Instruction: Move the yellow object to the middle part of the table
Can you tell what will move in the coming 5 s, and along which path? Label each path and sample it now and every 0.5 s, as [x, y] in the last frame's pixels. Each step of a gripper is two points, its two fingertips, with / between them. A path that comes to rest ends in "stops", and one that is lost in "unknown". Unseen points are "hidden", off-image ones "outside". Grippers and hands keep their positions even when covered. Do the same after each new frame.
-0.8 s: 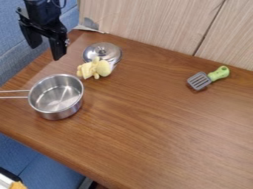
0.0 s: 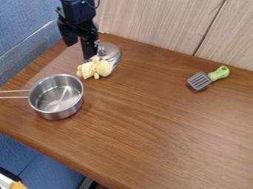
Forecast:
yellow plush toy: [95, 69] [95, 69] [95, 69] [96, 70] [92, 55] [143, 51] [183, 74] [188, 96] [189, 108] stops
black robot gripper: [70, 45]/[89, 59] [85, 57]/[100, 70] [92, 63]/[102, 71] [95, 65]/[101, 70] [92, 48]/[99, 54] [144, 44]/[150, 49] [185, 67]/[192, 75] [190, 89]/[196, 97] [189, 101]/[197, 111] [185, 87]/[199, 108] [179, 58]/[194, 79]

